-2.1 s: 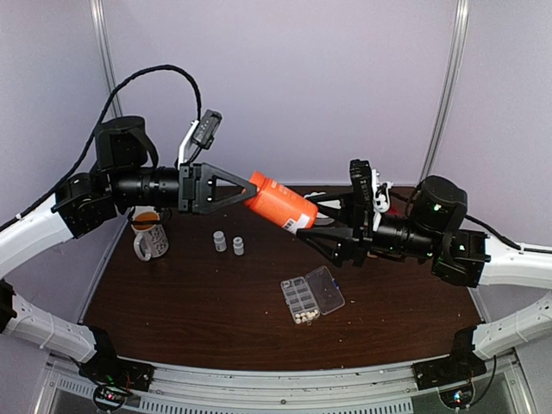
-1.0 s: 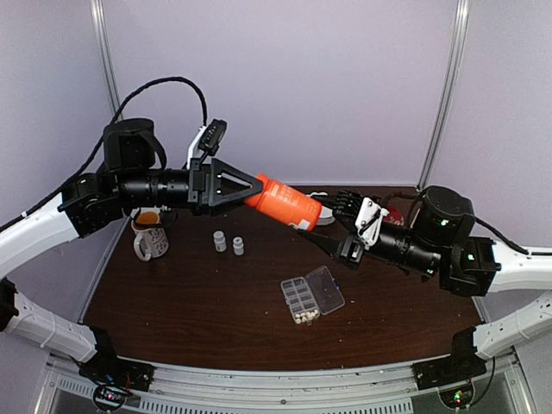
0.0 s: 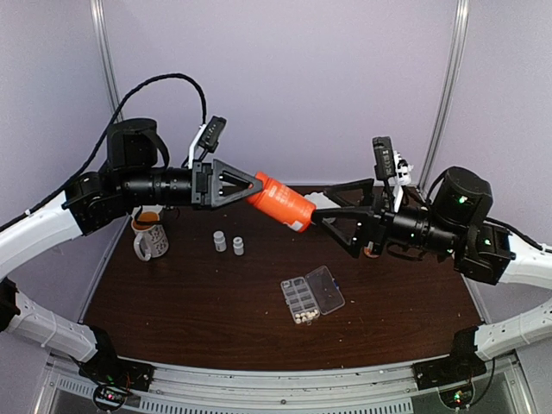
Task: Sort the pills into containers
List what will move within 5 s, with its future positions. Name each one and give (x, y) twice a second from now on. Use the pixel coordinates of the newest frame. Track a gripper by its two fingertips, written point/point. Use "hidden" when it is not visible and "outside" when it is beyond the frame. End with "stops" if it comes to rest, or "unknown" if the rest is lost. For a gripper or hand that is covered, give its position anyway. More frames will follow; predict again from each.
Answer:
orange pill bottle: (284, 204) (284, 195) (283, 191) (283, 189) (284, 186) (284, 187) (284, 188) (282, 197) (283, 205) (280, 213) (270, 224)
orange bottle cap: (257, 188) (255, 178) (253, 175) (253, 172) (253, 171) (253, 172) (253, 173) (253, 186) (253, 197) (248, 207) (237, 220)
robot's left gripper: (254, 189)/(260, 185) (255, 181)/(258, 177) (256, 176)/(257, 171) (254, 175)/(254, 170) (254, 173)/(254, 167) (255, 174)/(255, 169) (255, 175)/(255, 169) (257, 196)/(257, 180) (231, 167)/(236, 174) (229, 204)/(227, 258) (230, 193)/(229, 249)
robot's right gripper: (313, 214)/(325, 191) (305, 208)/(312, 197) (300, 207)/(303, 197) (302, 201)/(303, 195) (299, 207)/(300, 199) (300, 205)/(300, 197) (299, 205)/(300, 197) (293, 221)/(303, 197) (301, 221)/(306, 203) (300, 223)/(298, 210) (288, 233)/(287, 224)

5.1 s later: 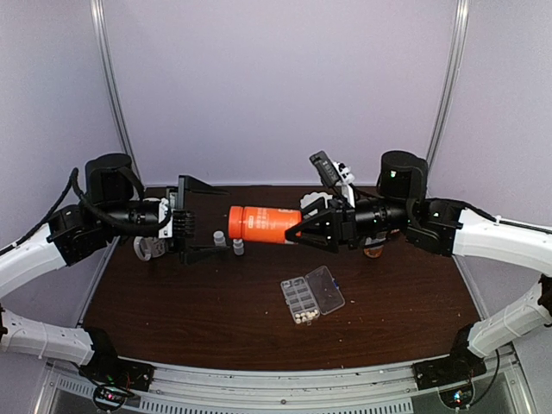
orange pill bottle: (269, 225) (266, 221) (265, 219) (265, 219) (263, 222) (267, 210) (271, 199) (281, 202) (288, 208) (288, 211) (285, 218)
orange bottle cap: (235, 222) (233, 217) (231, 216) (230, 216) (230, 219) (233, 206) (235, 192) (247, 192) (255, 199) (256, 202) (253, 211)
robot's left gripper: (230, 194)/(229, 249) (234, 199)/(232, 248) (235, 196)/(234, 247) (232, 190)/(233, 242) (234, 204)/(233, 236) (235, 196)/(233, 229) (238, 184)/(238, 198) (249, 194)/(252, 187) (255, 202)/(260, 191) (254, 201)/(259, 188) (219, 162)/(220, 167)
robot's right gripper: (287, 234)/(286, 224) (285, 229)/(282, 220) (285, 227)/(282, 219) (284, 228)/(281, 220) (282, 232)/(279, 223) (284, 229)/(280, 214) (288, 218)/(288, 191) (296, 222)/(303, 191) (302, 228)/(312, 197) (302, 231)/(310, 200) (303, 246)/(308, 217)

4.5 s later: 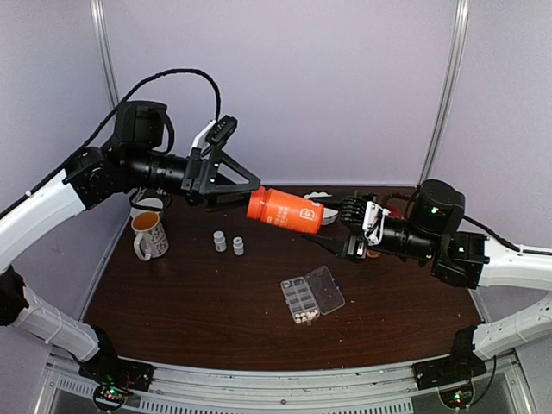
orange pill bottle: (288, 211) (285, 218) (280, 223) (273, 226) (266, 228) (264, 229) (264, 226) (264, 224) (279, 203) (281, 223) (304, 244)
orange bottle cap: (256, 203) (253, 212) (247, 218) (238, 221) (230, 223) (229, 223) (229, 222) (228, 219) (232, 189) (205, 193) (209, 207)
robot's left gripper: (253, 199)/(258, 185) (214, 161)/(215, 171) (202, 177)/(202, 240) (226, 192)/(222, 255) (233, 200)/(227, 255) (234, 196)/(230, 249) (232, 199)/(230, 242) (231, 202)/(230, 237) (232, 172)/(235, 201) (204, 185)/(212, 208) (205, 198)/(216, 220)
robot's right gripper: (302, 232)/(310, 201) (303, 246)/(308, 217) (295, 250)/(295, 225) (288, 248)/(286, 226) (285, 245)/(283, 223) (283, 245)/(282, 223) (283, 244)/(281, 223) (283, 243)/(281, 220) (296, 225)/(300, 194) (297, 244)/(302, 215) (313, 262)/(323, 244)

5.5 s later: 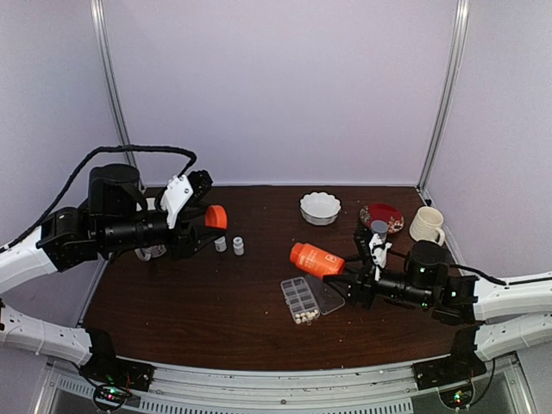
orange pill bottle: (317, 261) (323, 280) (325, 294) (325, 301) stops
orange bottle cap: (216, 218) (218, 222) (223, 225) (227, 228) (231, 230) (232, 233) (235, 236) (238, 235) (240, 237) stops
robot's left gripper: (211, 209)/(223, 230) (214, 212)/(226, 232) (219, 216)/(230, 235) (223, 219)/(236, 235) (226, 224)/(240, 238) (226, 226)/(240, 241) (229, 230)/(243, 245) (232, 230)/(246, 244) (236, 230)/(249, 245) stops
robot's right gripper: (325, 278)/(335, 263) (333, 297)/(341, 281) (334, 309)/(342, 295) (333, 318)/(341, 306) (329, 316)/(338, 304) (329, 318)/(338, 306) (327, 317)/(336, 305) stops

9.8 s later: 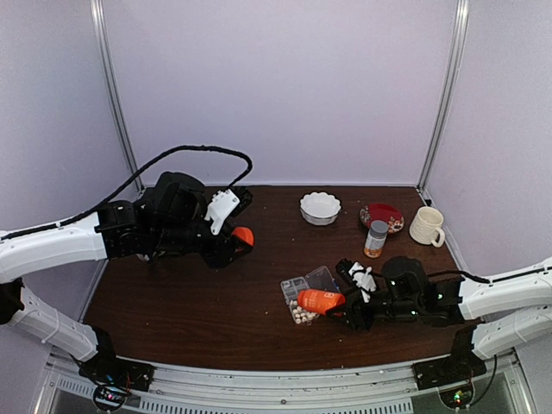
orange pill bottle: (322, 302) (320, 302) (321, 299) (323, 297) (326, 284) (337, 234) (380, 122) (353, 128) (325, 151) (298, 177) (270, 203)
orange bottle cap: (242, 238) (242, 238) (242, 238) (242, 238) (241, 236) (239, 221) (228, 192) (225, 186) (224, 189) (225, 194) (225, 200)
robot's left gripper: (236, 232)/(249, 247) (236, 232)/(249, 247) (236, 232)/(249, 247) (236, 232)/(249, 247) (235, 229)/(248, 244) (232, 215)/(246, 229) (222, 187)/(235, 199) (222, 185)/(232, 195) (231, 179)/(231, 182) (235, 182)/(229, 185) (234, 195)/(228, 196)
robot's right gripper: (327, 313)/(337, 300) (326, 313)/(336, 300) (325, 311)/(335, 299) (326, 310)/(336, 297) (333, 299)/(342, 284) (345, 251)/(354, 233) (383, 151)/(393, 132) (361, 155)/(370, 130) (311, 208)/(317, 179) (292, 216)/(295, 184) (282, 231)/(286, 197)

